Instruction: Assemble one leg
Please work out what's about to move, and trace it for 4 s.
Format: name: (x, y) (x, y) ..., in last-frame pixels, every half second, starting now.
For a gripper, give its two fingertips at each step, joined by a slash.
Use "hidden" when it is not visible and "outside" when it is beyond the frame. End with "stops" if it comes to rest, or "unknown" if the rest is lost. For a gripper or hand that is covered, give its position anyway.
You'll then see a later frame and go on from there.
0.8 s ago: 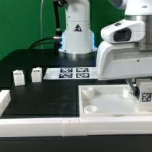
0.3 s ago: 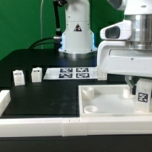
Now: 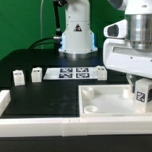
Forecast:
white table leg with tags: (144, 95) (143, 95) (143, 95) (143, 95) (143, 96) (143, 96) (140, 96) (133, 96) (131, 96)
white square tabletop: (114, 102) (114, 103) (114, 103) (114, 103) (114, 103) (114, 103) (111, 102) (106, 100) (105, 101)
gripper: (139, 93)/(151, 97) (139, 93)/(151, 97) (129, 94)/outside (131, 96)/outside (132, 96)/(151, 92) (136, 95)/(148, 93) (135, 94)/(149, 95) (124, 92)/(137, 96) (117, 89)/(143, 98)

